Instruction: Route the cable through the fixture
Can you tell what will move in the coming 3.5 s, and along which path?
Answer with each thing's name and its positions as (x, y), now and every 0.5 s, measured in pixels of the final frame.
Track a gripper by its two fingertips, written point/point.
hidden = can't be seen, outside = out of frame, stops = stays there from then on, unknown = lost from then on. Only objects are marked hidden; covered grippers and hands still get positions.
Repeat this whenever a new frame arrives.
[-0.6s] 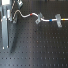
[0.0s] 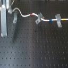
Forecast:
robot gripper: (11, 14)/(12, 12) (11, 12)/(12, 10) (11, 10)/(12, 9) (11, 9)/(12, 8) (11, 10)/(13, 9) (10, 10)/(12, 9) (10, 11)/(12, 10) (11, 13)/(12, 12)

